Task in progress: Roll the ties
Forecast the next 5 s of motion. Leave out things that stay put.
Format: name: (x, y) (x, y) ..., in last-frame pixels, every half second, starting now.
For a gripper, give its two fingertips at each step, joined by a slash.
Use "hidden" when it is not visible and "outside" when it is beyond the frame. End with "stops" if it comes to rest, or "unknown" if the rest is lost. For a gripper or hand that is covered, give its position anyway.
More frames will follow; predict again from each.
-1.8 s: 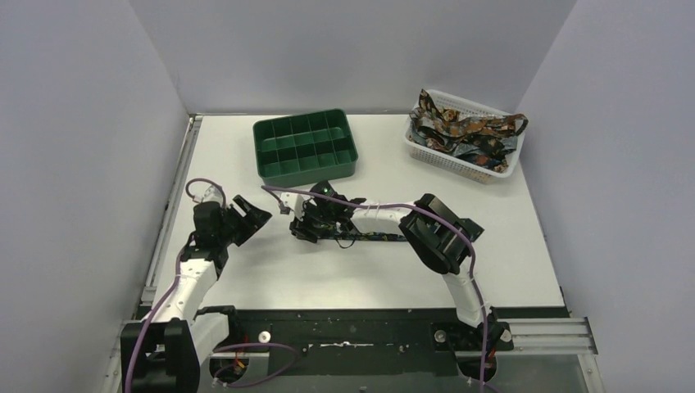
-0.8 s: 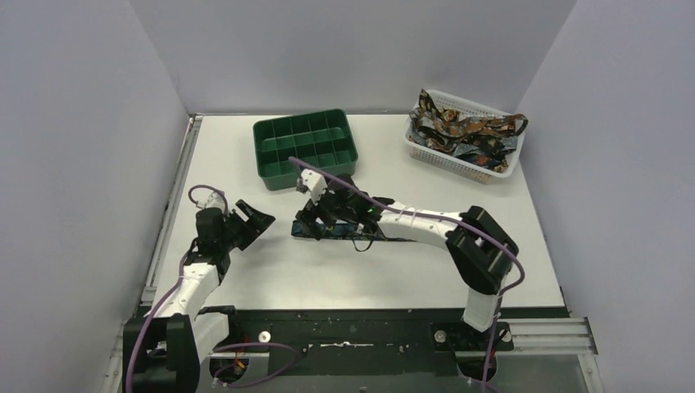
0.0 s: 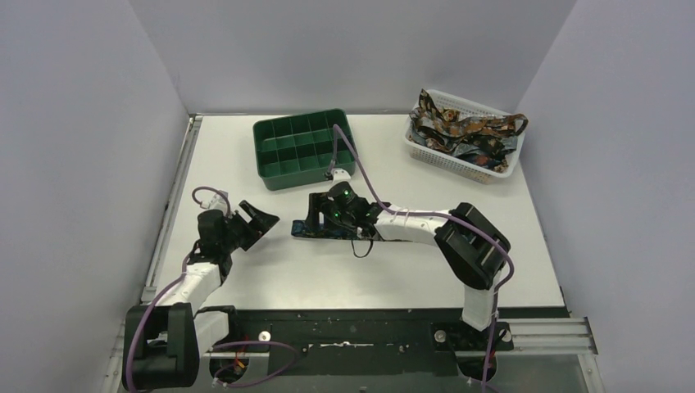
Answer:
robot's left gripper: (265, 230)/(277, 218) (265, 230)/(277, 218) (271, 232)/(285, 222) (289, 231)/(303, 224) (299, 230)/(309, 225) (302, 227)/(312, 223) (307, 227)/(314, 226) (306, 223)/(309, 222) (296, 221)/(300, 219) (292, 217)/(296, 216) (290, 216)/(296, 216)
robot's right gripper: (306, 223)/(327, 219) (306, 227)/(328, 223) (315, 230)/(329, 227) (319, 228)/(333, 225) (319, 230)/(332, 227) (320, 229)/(333, 226) (321, 228)/(334, 225) (319, 224)/(339, 221) (337, 221)/(356, 214) (333, 236)/(347, 226) (331, 233)/(347, 224)

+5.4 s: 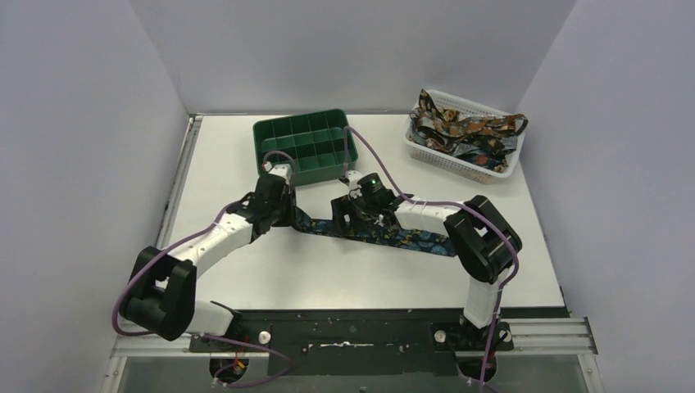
robot's left gripper: (291, 216)/(298, 216) (296, 216)/(303, 217) (303, 218)/(310, 220) (312, 221)/(322, 225) (323, 221)/(341, 227) (293, 200)/(315, 199) (282, 213)/(300, 208) (286, 212)/(303, 207) (288, 213)/(305, 208) (297, 214)/(312, 210) (310, 221)/(325, 219)
robot's right gripper: (330, 232)/(347, 224) (327, 229)/(345, 223) (357, 210)/(381, 212) (361, 209)/(386, 213) (361, 209)/(387, 212) (348, 212)/(371, 213) (324, 221)/(345, 223) (323, 221)/(343, 223) (332, 219)/(344, 220) (339, 222)/(352, 223) (338, 224)/(350, 225)

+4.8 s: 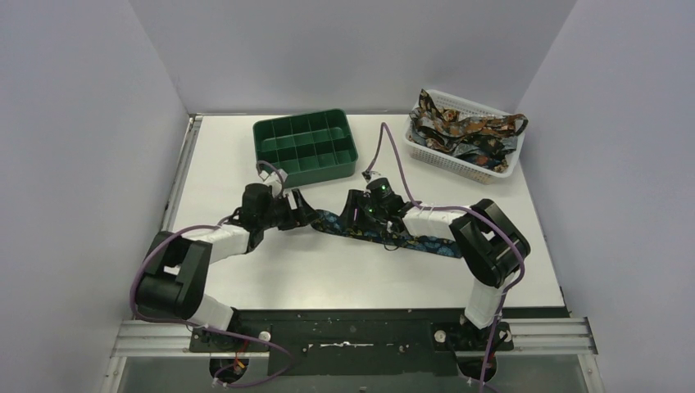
robot's left gripper: (305, 218)/(320, 215) (311, 222)/(325, 219) (311, 222)/(323, 219) (310, 222)/(322, 219) (311, 224)/(323, 221) (314, 227)/(323, 224) (318, 228)/(321, 226) (313, 221)/(316, 221) (308, 215)/(313, 215) stops
robot's right gripper: (338, 222)/(350, 223) (336, 226)/(348, 226) (329, 222)/(339, 222) (330, 226)/(335, 227) (331, 227)/(337, 228) (333, 228)/(338, 229) (332, 227)/(339, 228) (337, 210)/(350, 212) (351, 219)/(366, 220) (352, 221)/(368, 222) (358, 220)/(374, 222)

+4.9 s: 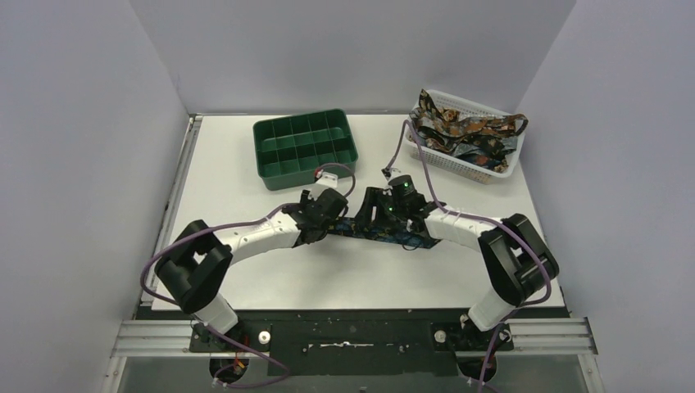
robot's left gripper: (306, 215)/(313, 217) (320, 216)/(328, 219) (328, 219)/(344, 225) (325, 202)/(344, 206) (275, 211)/(296, 205) (268, 219)/(283, 207) (271, 215)/(286, 206) (288, 219)/(305, 212) (292, 217)/(309, 210) (305, 216)/(322, 211) (320, 211)/(334, 209)
robot's right gripper: (356, 219)/(372, 221) (362, 219)/(379, 222) (363, 217)/(382, 220) (358, 214)/(380, 219) (372, 206)/(388, 219) (324, 208)/(346, 212) (336, 218)/(352, 220) (333, 215)/(352, 218) (339, 211)/(353, 214) (346, 217)/(358, 219) (346, 216)/(358, 219)

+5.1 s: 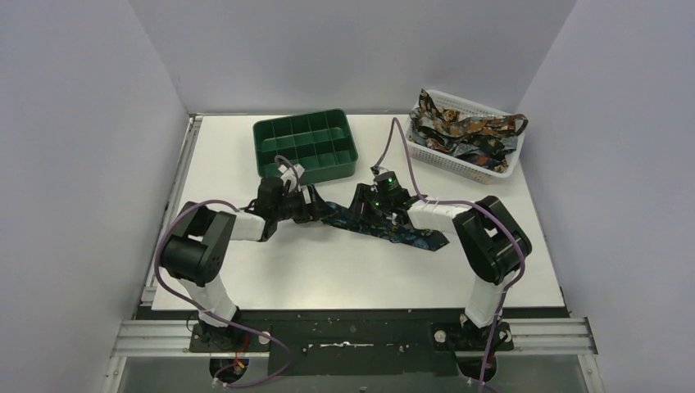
dark blue floral tie: (383, 227) (383, 227) (384, 227) (381, 226) (372, 224) (367, 229) (364, 230) stops
robot's left gripper: (323, 213)/(336, 211) (329, 215)/(340, 213) (330, 215)/(338, 214) (328, 215)/(335, 214) (315, 216)/(323, 215) (309, 215)/(318, 216) (305, 212)/(317, 214) stops
robot's right gripper: (346, 216)/(358, 219) (347, 217)/(358, 219) (347, 216)/(358, 219) (350, 210)/(367, 214) (363, 216)/(382, 216) (354, 222)/(372, 221) (358, 216)/(378, 216) (377, 221)/(394, 222) (379, 223)/(393, 224) (378, 224)/(395, 224) (377, 227)/(390, 227)

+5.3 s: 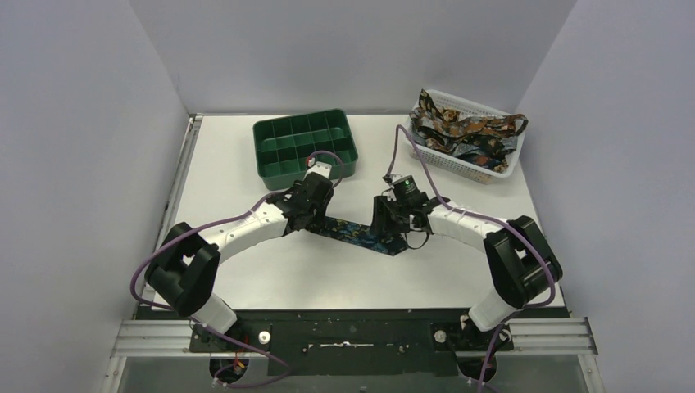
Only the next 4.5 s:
dark blue floral tie: (358, 235) (358, 235) (366, 237) (374, 239) (377, 240) (372, 237) stops
robot's left gripper: (305, 209)/(317, 212) (304, 209)/(316, 212) (311, 213)/(323, 217) (322, 220)/(335, 228) (331, 218)/(349, 228) (318, 201)/(340, 208) (280, 200)/(299, 195) (282, 203)/(300, 198) (305, 213)/(321, 211) (322, 214)/(337, 212)
robot's right gripper: (371, 232)/(383, 231) (369, 232)/(382, 232) (372, 228)/(386, 229) (372, 228)/(387, 230) (368, 226)/(385, 229) (358, 218)/(376, 223) (327, 209)/(350, 213) (339, 221)/(354, 224) (347, 224)/(362, 227) (348, 225)/(361, 227)

